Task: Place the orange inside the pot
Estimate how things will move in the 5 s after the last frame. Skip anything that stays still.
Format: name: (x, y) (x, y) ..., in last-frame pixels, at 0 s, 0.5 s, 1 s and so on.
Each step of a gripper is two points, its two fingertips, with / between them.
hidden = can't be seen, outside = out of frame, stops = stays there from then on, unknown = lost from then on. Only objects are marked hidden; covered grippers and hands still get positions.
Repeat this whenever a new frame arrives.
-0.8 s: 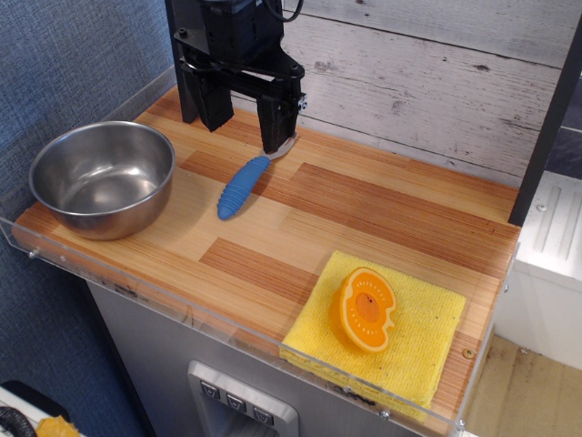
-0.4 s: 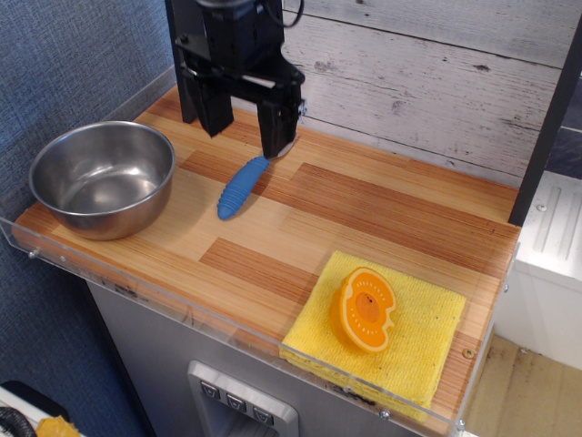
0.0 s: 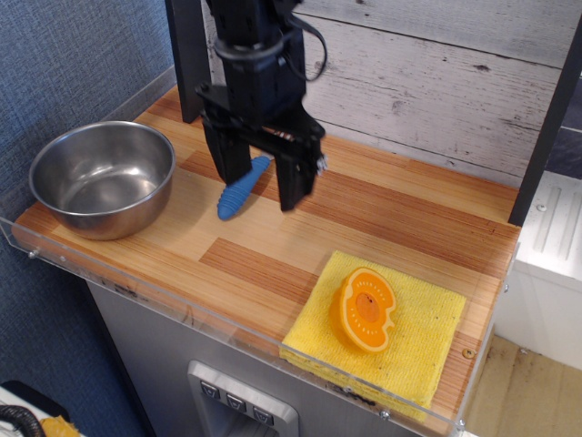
orange half: (363, 310) (363, 310) (363, 310) (362, 311) (360, 312) (349, 296) (296, 215) (237, 161) (174, 126) (125, 119) (113, 150)
black robot gripper: (234, 180)/(290, 208) (262, 231)/(321, 269) (298, 268)/(359, 312) (321, 306)/(382, 354) (319, 315)/(366, 351) (309, 301)/(350, 327) (251, 224)/(291, 242) (191, 171)/(230, 186) (129, 133)/(167, 148) (82, 130)/(120, 142) (69, 158)/(103, 173)

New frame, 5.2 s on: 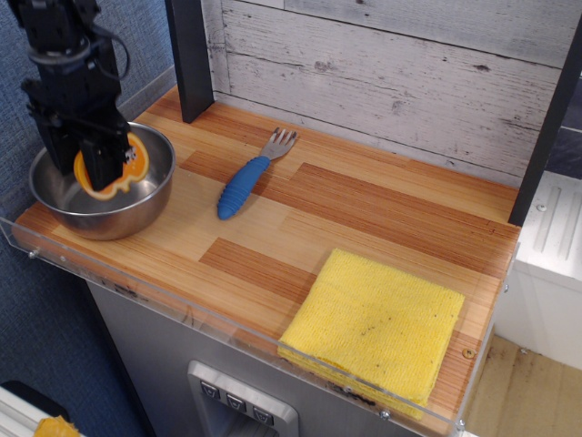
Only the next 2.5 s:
orange half: (111, 165) (118, 177) (117, 185) stops
black robot gripper: (67, 172)/(99, 188) (75, 185)/(108, 201) (73, 198)/(111, 213) (90, 192)/(134, 209) (120, 174)/(170, 193) (150, 156)/(206, 177)

